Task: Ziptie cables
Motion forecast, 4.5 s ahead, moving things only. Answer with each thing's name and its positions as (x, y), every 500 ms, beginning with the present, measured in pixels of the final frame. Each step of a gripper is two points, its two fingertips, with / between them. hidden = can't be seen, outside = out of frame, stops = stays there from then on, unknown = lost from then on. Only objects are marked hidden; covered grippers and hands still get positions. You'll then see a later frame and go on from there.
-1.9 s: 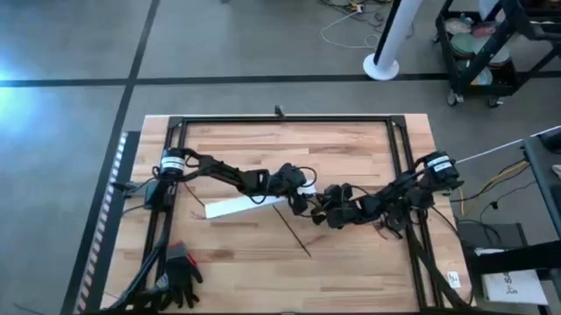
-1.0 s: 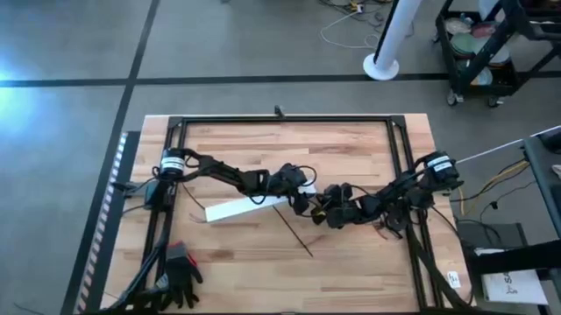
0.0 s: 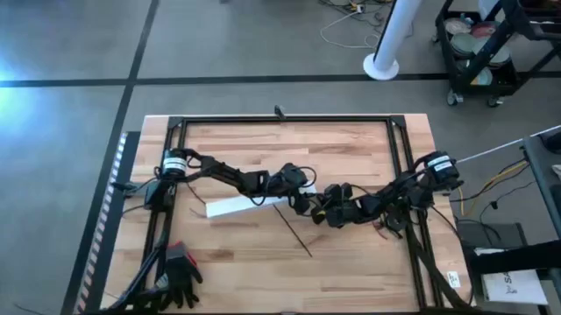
left gripper: (307, 183)/(313, 196) (314, 179)/(318, 194) (313, 169)/(316, 183) (257, 134)/(262, 141) (230, 153)/(231, 158) (227, 166)/(228, 170) (225, 179)/(225, 182) (225, 186)/(225, 188) (227, 188)/(227, 189) (228, 190)/(228, 191)
right gripper: (316, 192)/(309, 199) (320, 192)/(317, 195) (318, 192)/(318, 193) (335, 171)/(335, 172) (348, 172)/(348, 174) (350, 180)/(350, 181) (352, 187)/(352, 189) (352, 190)/(352, 192) stops

